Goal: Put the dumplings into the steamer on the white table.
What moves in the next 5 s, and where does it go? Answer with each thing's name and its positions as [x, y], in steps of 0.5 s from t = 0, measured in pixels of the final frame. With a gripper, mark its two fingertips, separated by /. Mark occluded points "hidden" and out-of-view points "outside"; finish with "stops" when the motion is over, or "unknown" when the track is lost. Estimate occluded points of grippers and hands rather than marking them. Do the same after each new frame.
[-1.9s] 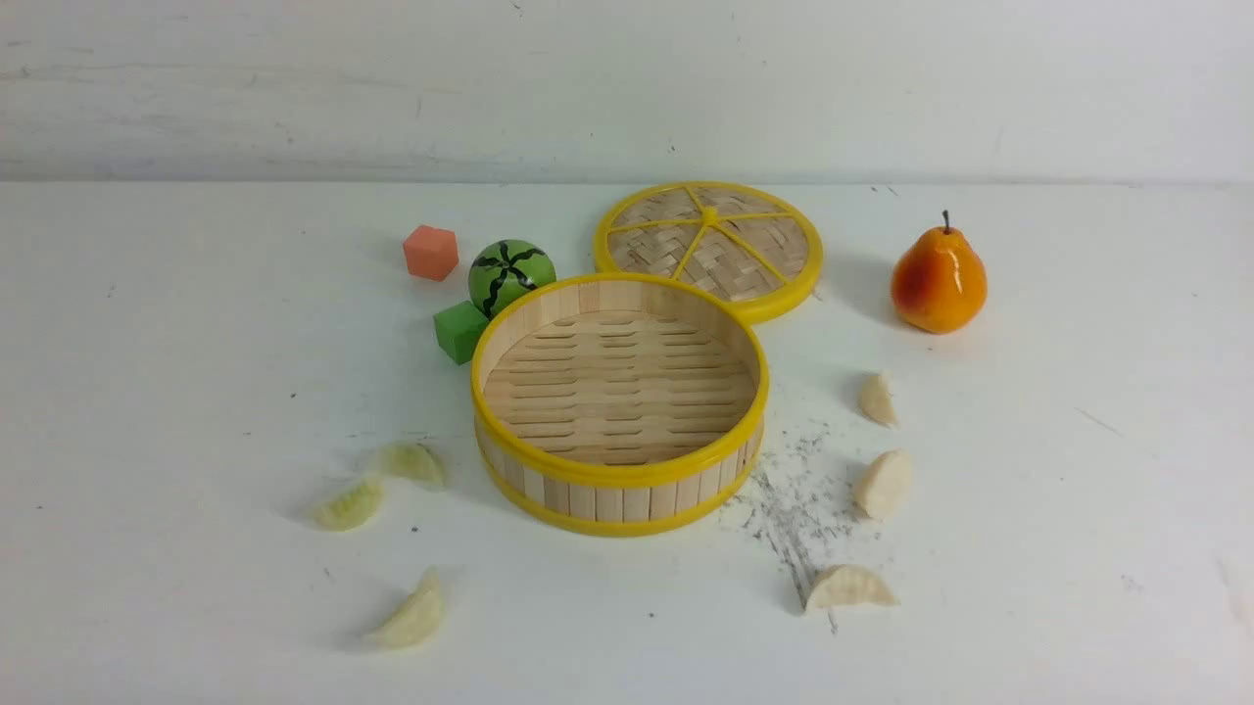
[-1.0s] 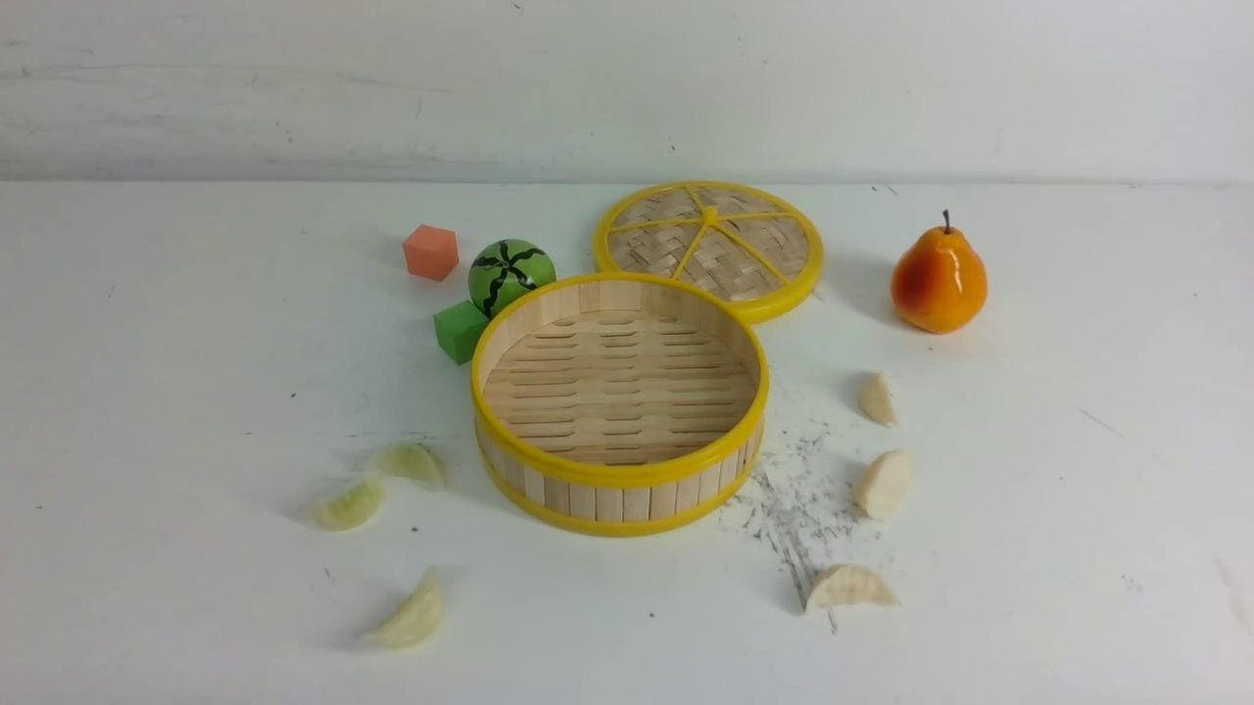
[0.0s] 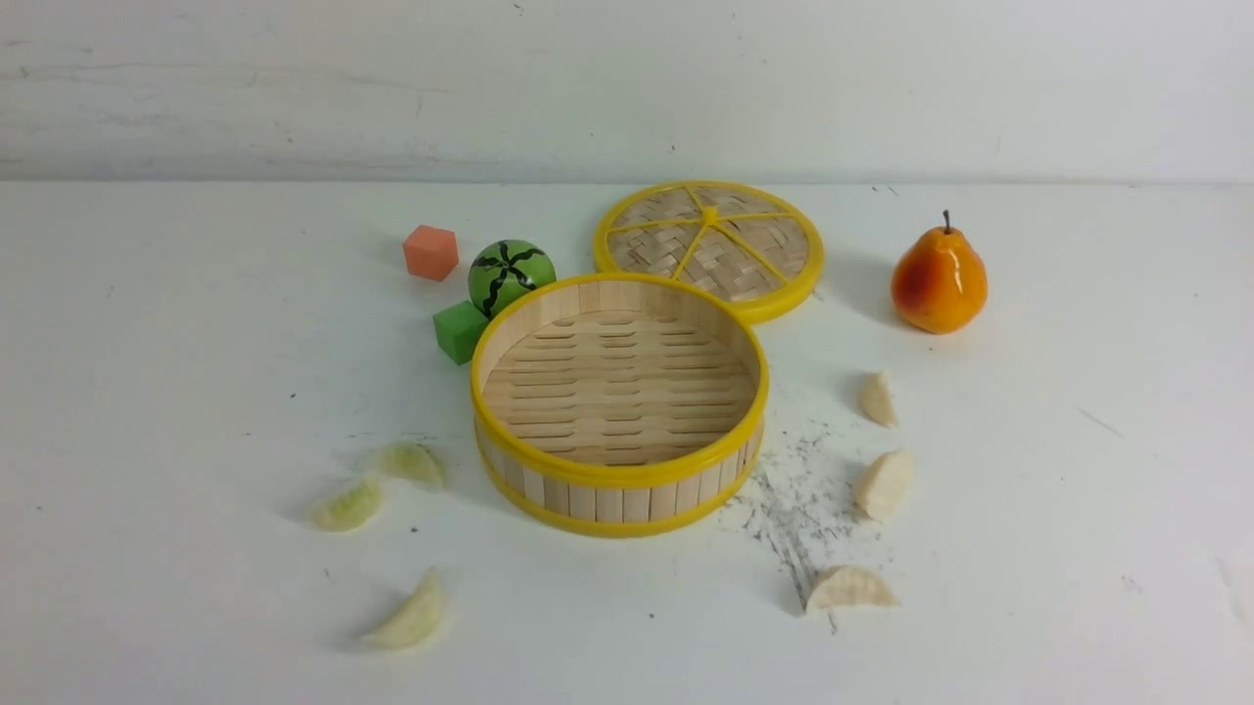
green dumpling: [349, 507] [349, 507] [349, 507] [349, 507] [349, 507] [343, 507] [367, 469] [538, 383] [580, 373] stops
robot's left gripper: outside outside [0, 353]/[0, 353] [277, 441]/[277, 441] [312, 455]/[362, 471] [355, 494]/[379, 500] [438, 287]/[463, 279] [572, 318]/[595, 312] [556, 330]/[604, 320] [297, 256]/[358, 247] [340, 439]/[399, 414]
robot's right gripper: outside outside outside [1149, 657]/[1153, 655] [1127, 647]/[1130, 646] [1126, 645]/[1131, 643] [1126, 645]/[1131, 643] [1125, 645]/[1132, 642] [1123, 642]/[1132, 639] [1123, 646]/[1133, 642] [1114, 648]/[1126, 643]

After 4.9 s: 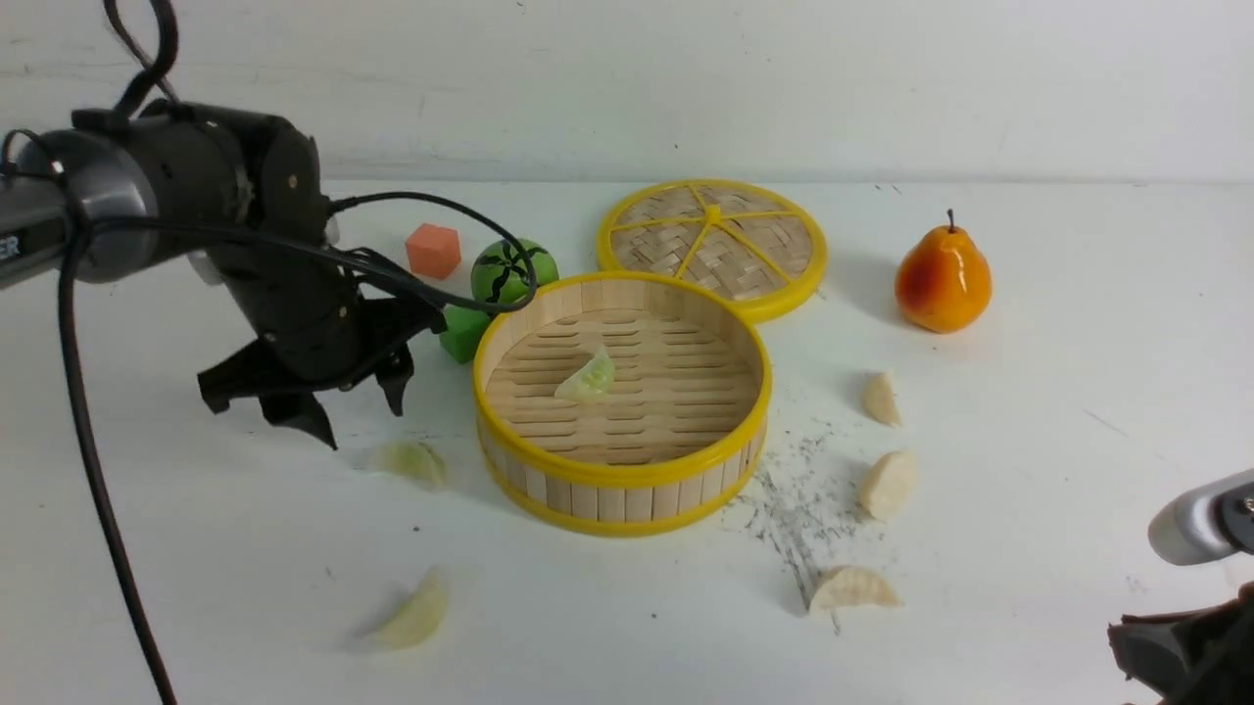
green dumpling: [410, 464] [404, 470] [482, 401] [544, 351] [540, 368] stops
green dumpling: [411, 615] [411, 615] [411, 615] [411, 615] [411, 615] [411, 615] [411, 614] [448, 571] [582, 364] [652, 364] [678, 370]
robot's left gripper: [331, 422]/[392, 402] [392, 482]/[431, 465] [426, 367]/[456, 362] [544, 345]/[569, 348] [522, 339]/[563, 349] [388, 332]/[439, 341] [401, 577]/[441, 589] [430, 596]/[462, 602] [587, 316]/[614, 310] [653, 347]/[677, 347] [641, 351]/[689, 350]

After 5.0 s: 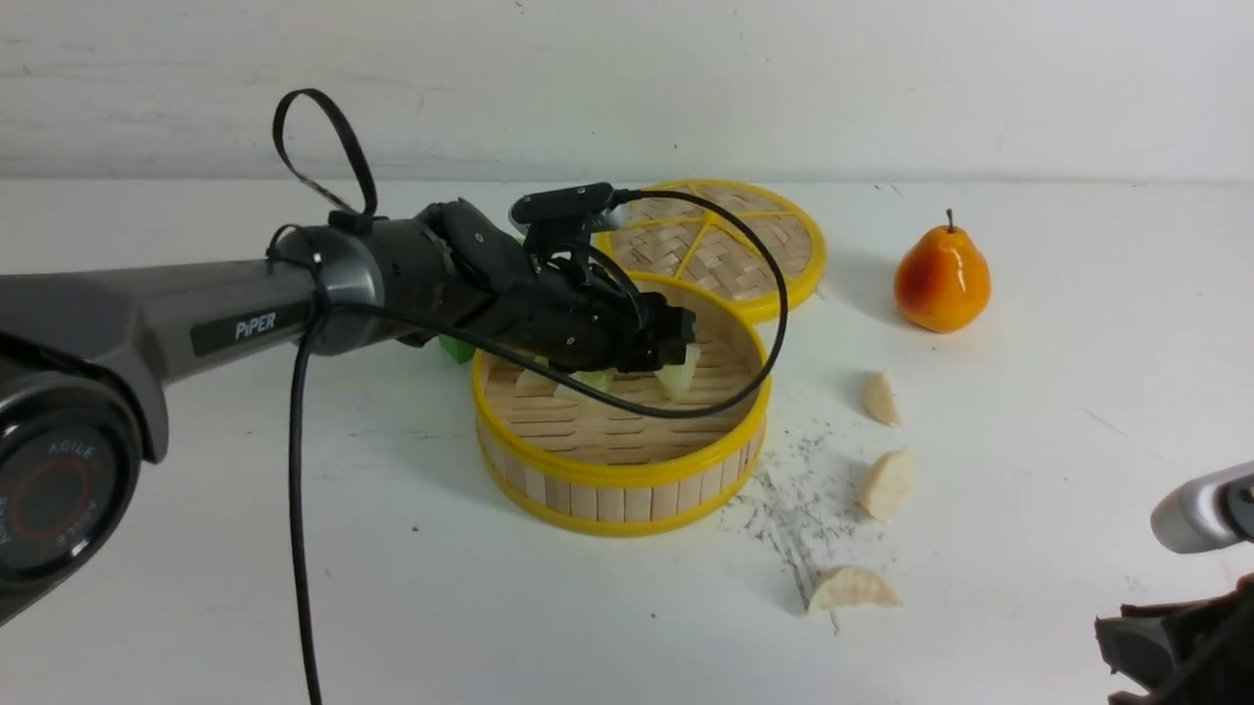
green dumpling: [678, 370] [686, 381] [694, 391] [696, 394] [696, 394] hidden hidden [684, 401] stops
white dumpling: [880, 400] [880, 400] [880, 400] hidden hidden hidden hidden [541, 439] stops
white dumpling: [886, 484] [886, 484] [886, 484] [886, 484] [886, 484] [886, 484] [886, 484] [886, 484] [886, 484] [886, 484] [817, 447]
robot's left gripper: [641, 351]/[689, 350] [506, 50]/[534, 57] outside outside outside outside outside stops
robot's right gripper: [1100, 643]/[1126, 633] [1098, 673]/[1133, 660] [881, 390]/[947, 375] [848, 398]/[891, 390] [873, 350]/[893, 344] [568, 410]/[587, 397] [525, 428]/[545, 420] [513, 398]/[578, 370] [843, 379]/[915, 374] [858, 487]/[916, 481] [843, 421]/[884, 408]

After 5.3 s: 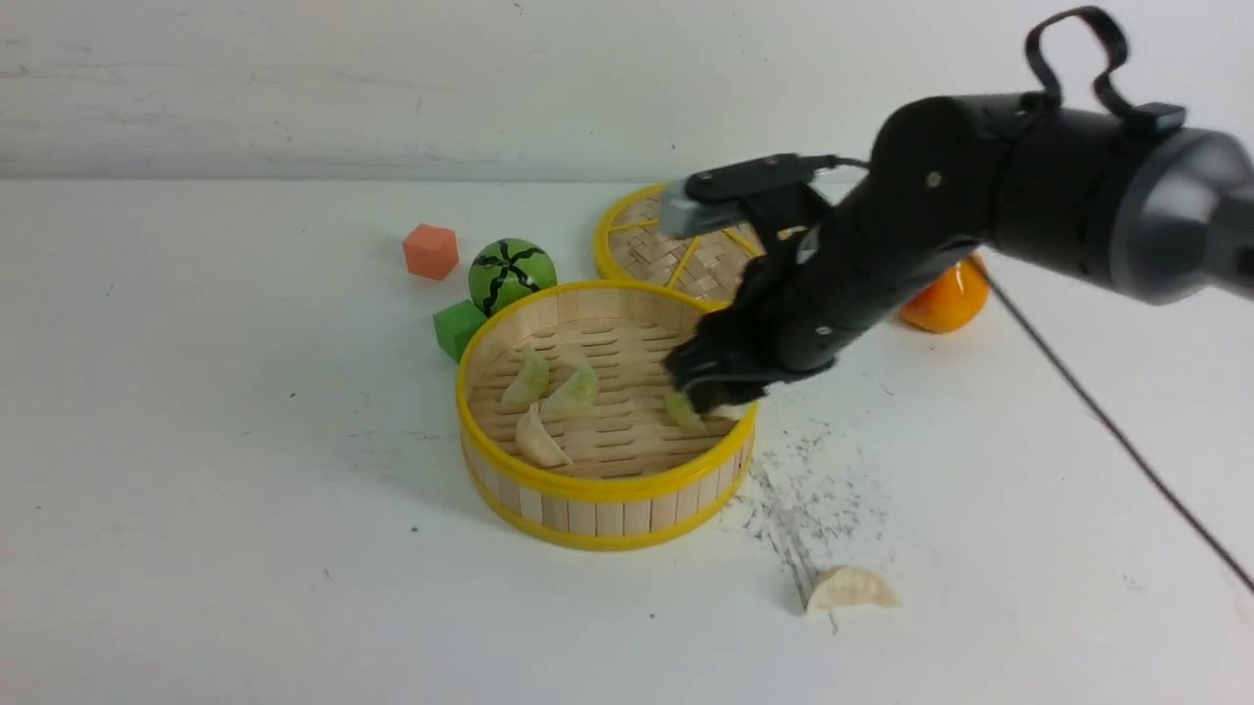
white dumpling: [725, 398] [656, 416] [613, 427] [597, 433] [599, 433] [602, 431] stops
white dumpling: [850, 589] [850, 589] [850, 589] [850, 589] [834, 599] [675, 410] [658, 429] [650, 430] [647, 425] [647, 426] [651, 435]
robot's right gripper: [666, 401]/[704, 386] [581, 462]/[617, 450] [655, 384]/[704, 340] [830, 565]/[855, 508] [821, 607]/[832, 584] [628, 370]/[649, 358] [635, 425]/[655, 413] [625, 420]/[665, 394] [647, 344]/[683, 315] [652, 335]/[655, 333] [617, 404]/[617, 404]

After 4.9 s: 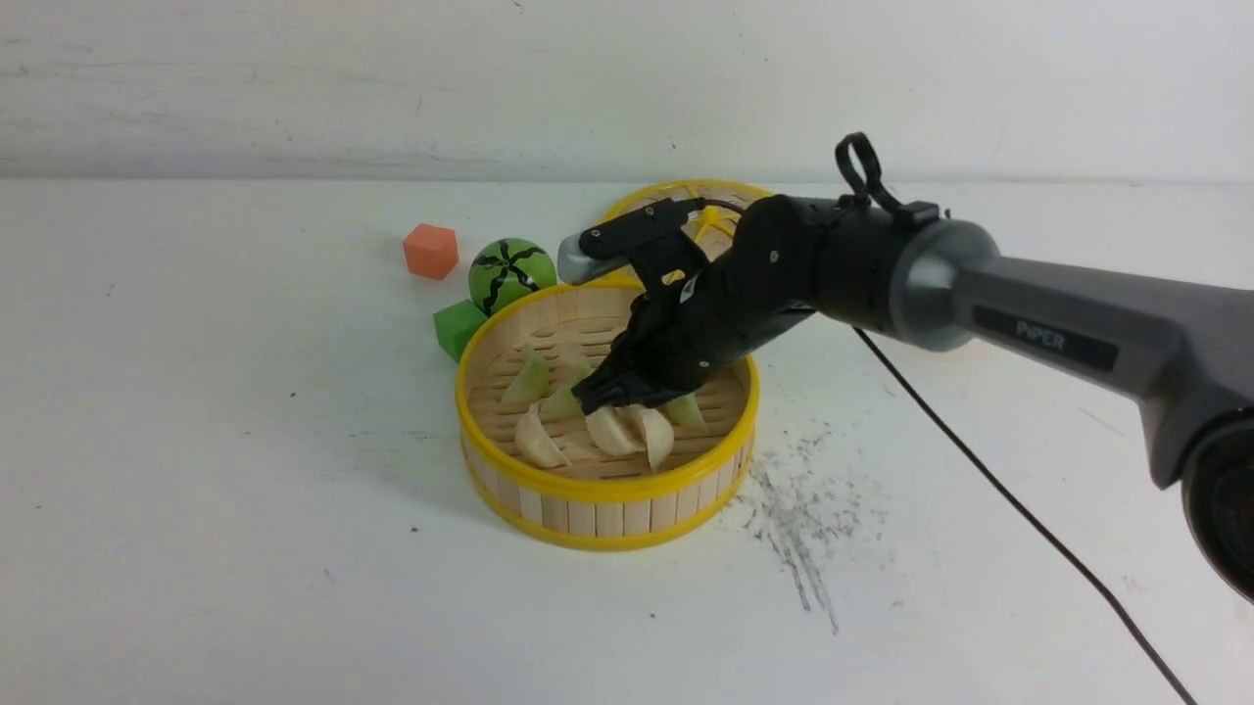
green dumpling: [684, 401] [684, 401] [684, 401] [684, 401] [684, 401] [677, 398] [661, 391] [650, 389] stops
robot's right gripper: [618, 392]/[618, 392] [621, 336]/[623, 335] [610, 352]/[613, 350] [608, 397]/[612, 395] [675, 361]/[696, 351] [667, 400]/[691, 391] [634, 377]/[657, 374] [662, 283]/[718, 268] outside [1228, 493]/[1229, 492] [1205, 636]/[1207, 635]

